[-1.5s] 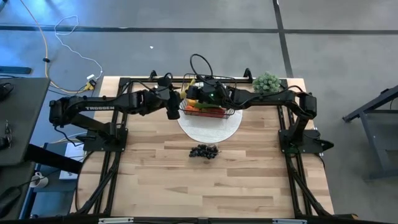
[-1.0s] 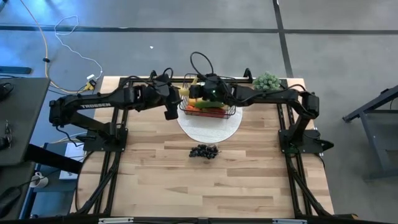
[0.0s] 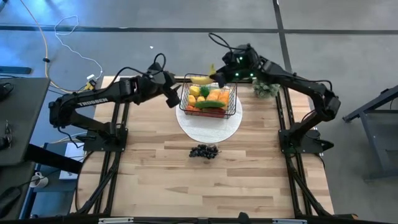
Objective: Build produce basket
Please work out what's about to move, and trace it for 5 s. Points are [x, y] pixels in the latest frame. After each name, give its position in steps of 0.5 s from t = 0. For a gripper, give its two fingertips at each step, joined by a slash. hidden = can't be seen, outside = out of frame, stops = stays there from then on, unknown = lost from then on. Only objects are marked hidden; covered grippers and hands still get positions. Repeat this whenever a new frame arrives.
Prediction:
yellow banana: [203, 78] [208, 81] [212, 84] [215, 86] [216, 87] stops
robot's left gripper: [175, 76]/[180, 85] [172, 72]/[178, 80] [172, 72]/[178, 80] [172, 73]/[178, 80] [172, 73]/[178, 80] [171, 72]/[178, 79] [171, 73]/[178, 80] [182, 90]/[186, 97] [186, 106]/[188, 117] [194, 128]/[193, 140] [205, 136]/[204, 148]
robot's right gripper: [210, 77]/[211, 75] [219, 82]/[220, 79] [220, 85]/[221, 82] [224, 85]/[225, 83] [226, 87]/[227, 84] [228, 88]/[230, 84] [230, 84]/[232, 80] [223, 97]/[226, 93] [218, 109]/[221, 107] [218, 109]/[222, 107] [219, 114]/[223, 111]

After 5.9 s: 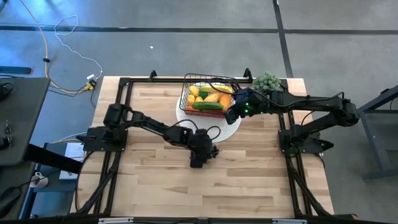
dark grape bunch: [204, 152] [200, 150] [202, 144] [203, 132] [199, 105] [197, 93] [197, 92] [197, 91] [199, 90] stops
robot's left gripper: [208, 148]/[207, 158] [207, 150]/[206, 157] [208, 154]/[208, 154] [212, 139]/[212, 139] [210, 104]/[210, 104] [205, 87]/[205, 87] [199, 84]/[200, 85] [199, 85]/[202, 86] [195, 87]/[202, 88] [194, 81]/[200, 83] [192, 81]/[196, 85]
robot's right gripper: [223, 113]/[227, 111] [223, 113]/[227, 111] [223, 113]/[227, 111] [222, 108]/[226, 106] [226, 91]/[231, 90] [235, 76]/[240, 74] [242, 68]/[248, 66] [244, 68]/[250, 65] [244, 70]/[250, 67] [244, 71]/[250, 68] [235, 80]/[239, 76]

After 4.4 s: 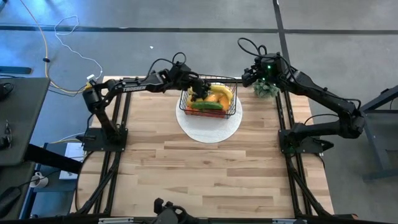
robot's left gripper: [194, 84]/[200, 85] [194, 78]/[199, 82] [181, 98]/[185, 105] [170, 114]/[172, 121] [165, 122]/[165, 129] [160, 121]/[160, 128] [161, 123]/[161, 130] [161, 123]/[161, 129] [157, 115]/[158, 121] [154, 115]/[155, 121] [156, 121]/[156, 127]
robot's right gripper: [244, 70]/[250, 67] [240, 78]/[245, 75] [222, 85]/[225, 81] [218, 92]/[221, 88] [232, 87]/[235, 82] [249, 94]/[252, 89] [251, 111]/[252, 107] [252, 119]/[253, 114] [251, 124]/[251, 120] stops

